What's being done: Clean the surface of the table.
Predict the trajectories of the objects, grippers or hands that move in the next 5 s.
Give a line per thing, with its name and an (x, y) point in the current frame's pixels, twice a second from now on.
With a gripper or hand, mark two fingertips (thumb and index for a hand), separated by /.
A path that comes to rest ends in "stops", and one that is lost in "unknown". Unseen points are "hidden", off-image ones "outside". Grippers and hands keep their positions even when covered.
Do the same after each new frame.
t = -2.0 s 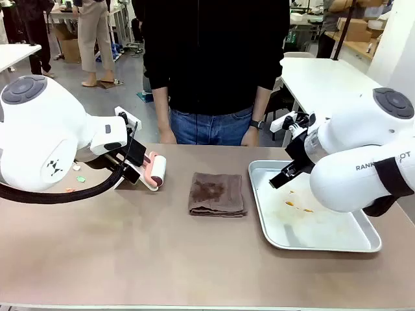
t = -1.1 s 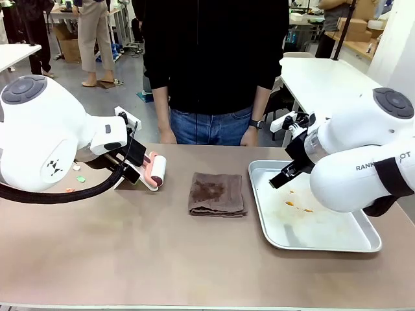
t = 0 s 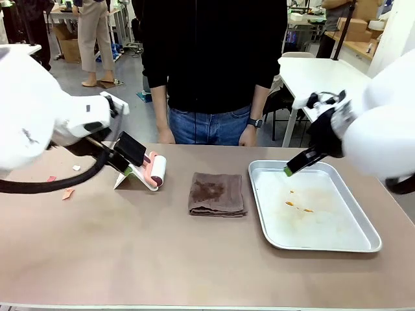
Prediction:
robot's left gripper: (127, 174)/(105, 161) (66, 142)/(46, 144) outside outside outside outside (23, 95)/(21, 112) (105, 105)/(92, 109) (130, 125)/(111, 125) (132, 123)/(113, 124) (133, 128)/(106, 136)
robot's right gripper: (310, 162)/(286, 172) (359, 143)/(337, 139) outside outside outside outside outside (321, 141)/(297, 139) (272, 164)/(244, 168) (273, 162)/(245, 167) (264, 168)/(233, 168)

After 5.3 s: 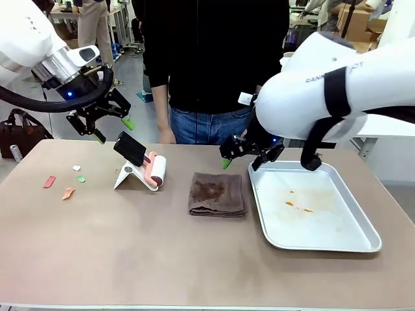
robot's left gripper: (133, 130)/(107, 142) (128, 134)/(106, 149) (131, 140)/(114, 156) (135, 137)/(118, 154) (135, 137)/(118, 154) (134, 139)/(118, 155) (134, 139)/(117, 156) (134, 139)/(117, 156) (134, 140)/(117, 156) (133, 141)/(116, 156) (136, 136)/(120, 153)
robot's right gripper: (253, 168)/(225, 165) (243, 175)/(215, 169) (238, 177)/(211, 169) (237, 179)/(210, 171) (245, 185)/(217, 180) (245, 190)/(216, 186) (244, 194)/(215, 192) stops

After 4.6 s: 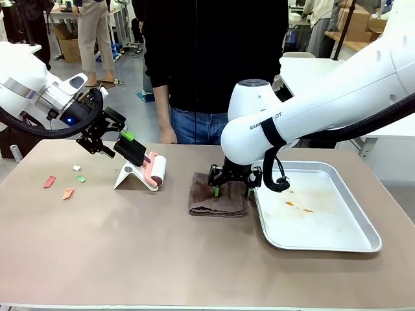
pink lint roller with black handle: (143, 159) (143, 159) (143, 160) (143, 160) (144, 159) (144, 157) (145, 155) (143, 143) (125, 132) (79, 125) (36, 121)
folded brown cloth: (217, 195) (217, 195) (218, 195) (219, 195) (220, 195) (220, 195) (219, 195) (212, 187) (207, 165) (267, 165) (325, 166)
hand on the left: (176, 147)/(171, 154) (176, 147)/(171, 154) (176, 147)/(171, 154) (176, 147)/(171, 154) (176, 147)/(171, 154) (177, 147)/(172, 154) (179, 147)/(173, 154) (182, 146)/(177, 153) (186, 146)/(181, 152) (180, 147)/(174, 153) (173, 147)/(168, 154)
robot's left gripper: (133, 140)/(116, 156) (137, 136)/(120, 153) (137, 139)/(122, 154) (137, 144)/(126, 154) (135, 149)/(131, 152) (136, 146)/(131, 150) (136, 147)/(131, 150) (133, 134)/(130, 139) (109, 121)/(108, 127) (51, 112)/(54, 119) (9, 113)/(14, 121)
robot's right gripper: (245, 196)/(217, 194) (245, 196)/(217, 194) (245, 196)/(218, 194) (239, 197)/(221, 195) (230, 196)/(226, 196) (229, 196)/(226, 196) (229, 196)/(226, 196) (220, 182)/(218, 181) (213, 159)/(212, 157) (273, 172)/(273, 170) (340, 158)/(343, 155)

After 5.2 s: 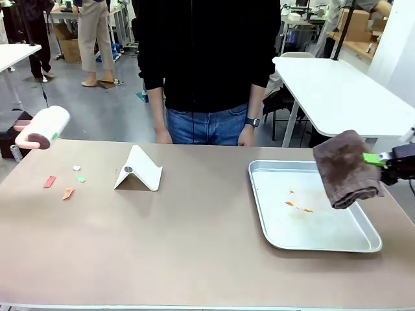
pink lint roller with black handle: (23, 126) (8, 142) (3, 148) stops
folded brown cloth: (347, 168) (365, 163) (365, 163) (365, 163) (365, 163) (365, 163) (365, 163) (365, 163) (365, 163) (354, 172) (344, 180)
hand on the left: (171, 147)/(166, 154) (177, 147)/(172, 154) (179, 147)/(174, 154) (180, 147)/(174, 154) (180, 148)/(175, 154) (180, 148)/(175, 154) (180, 148)/(174, 154) (179, 148)/(174, 154) (178, 148)/(172, 155) stops
hand on the right: (239, 146)/(243, 153) (242, 146)/(246, 153) (244, 146)/(249, 153) (245, 146)/(250, 153) (246, 146)/(250, 153) (246, 146)/(250, 153) (254, 137)/(266, 150) (261, 128)/(281, 146) (261, 128)/(281, 146) (261, 128)/(281, 146) (255, 129)/(269, 143)
robot's right gripper: (359, 162)/(362, 159) (379, 157)/(382, 155) (379, 158)/(382, 155) (378, 158)/(381, 155) (378, 158)/(381, 155) (378, 158)/(381, 155) (378, 158)/(381, 155) (378, 158)/(381, 155) (378, 158)/(381, 155) (359, 168)/(360, 166) (348, 178)/(346, 176)

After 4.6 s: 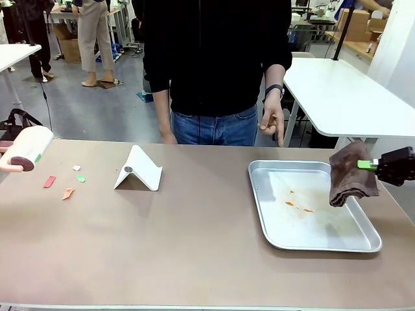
folded brown cloth: (351, 174) (343, 181) (334, 189) (325, 196) (311, 199) (297, 201) (285, 203) (287, 200) (299, 196) (308, 193) (314, 190)
hand on the left: (176, 148)/(171, 155) (174, 149)/(169, 155) (172, 149)/(166, 155) (169, 149)/(164, 155) (165, 151)/(160, 158) (161, 153)/(157, 160) (159, 154)/(154, 161) (171, 151)/(166, 157) (181, 149)/(176, 156) stops
hand on the right: (261, 128)/(281, 146) (254, 130)/(265, 142) (247, 131)/(249, 137) (239, 132)/(233, 133) (242, 139)/(239, 141) (244, 145)/(245, 150) (245, 151)/(249, 157) (248, 151)/(252, 157) (253, 151)/(257, 157) stops
robot's right gripper: (356, 168)/(357, 166) (348, 181)/(346, 180) (343, 190)/(341, 189) (321, 192)/(319, 191) (303, 195)/(300, 194) (287, 199)/(284, 199) (274, 204)/(272, 204) (282, 201)/(279, 201) (301, 197)/(298, 196) (321, 197)/(319, 196) (325, 194)/(322, 193)

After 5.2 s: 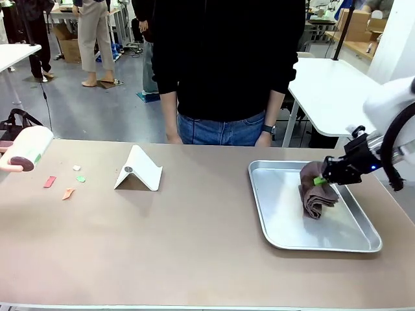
pink lint roller with black handle: (6, 148) (6, 148) (6, 148) (6, 148) (6, 148) (6, 148) (6, 148) (11, 153) (20, 161) (18, 167) (16, 172)
folded brown cloth: (317, 189) (328, 174) (347, 165) (371, 167) (376, 168) stops
robot's right gripper: (318, 184)/(316, 183) (325, 167)/(325, 165) (353, 156)/(355, 153) (387, 160)/(389, 157) stops

